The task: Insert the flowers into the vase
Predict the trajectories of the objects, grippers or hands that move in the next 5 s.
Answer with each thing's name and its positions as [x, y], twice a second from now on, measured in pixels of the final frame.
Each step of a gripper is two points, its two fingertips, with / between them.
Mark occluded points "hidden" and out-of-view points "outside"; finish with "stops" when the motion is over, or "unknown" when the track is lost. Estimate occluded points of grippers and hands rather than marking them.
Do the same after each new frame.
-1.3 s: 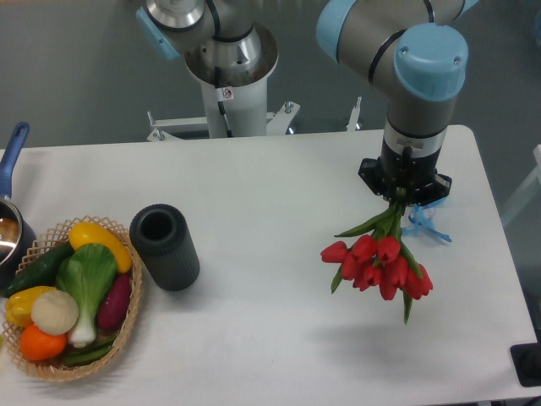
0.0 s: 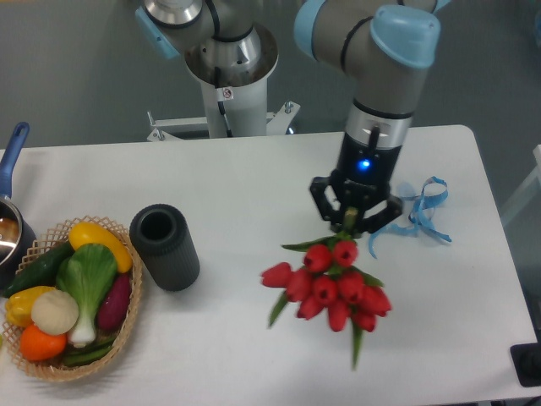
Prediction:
red tulip bouquet: [330, 283] [233, 251] [154, 185] [124, 158] [94, 168] [76, 180] [72, 192] [79, 200] [92, 206] [113, 214] [128, 219]
gripper: [345, 245]/[345, 245] [245, 243]/[245, 243] [179, 195]/[179, 195] [156, 182]/[156, 182] [124, 197]/[124, 197] [105, 203]/[105, 203] [106, 217]/[106, 217] [113, 217]/[112, 217] [132, 228]/[127, 219] [164, 237]/[137, 196] [198, 220]/[165, 184]

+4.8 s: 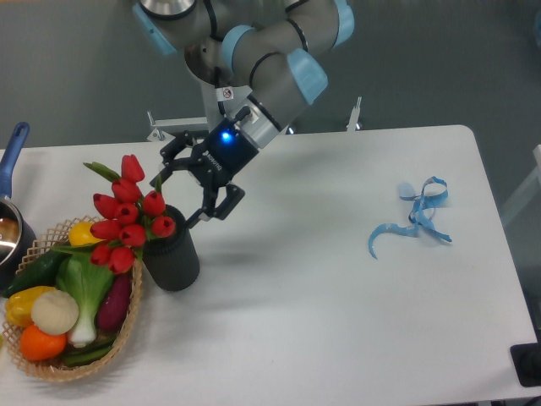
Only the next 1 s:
gripper: [185, 225]/[154, 187] [237, 209]/[198, 177] [331, 197]/[282, 176]

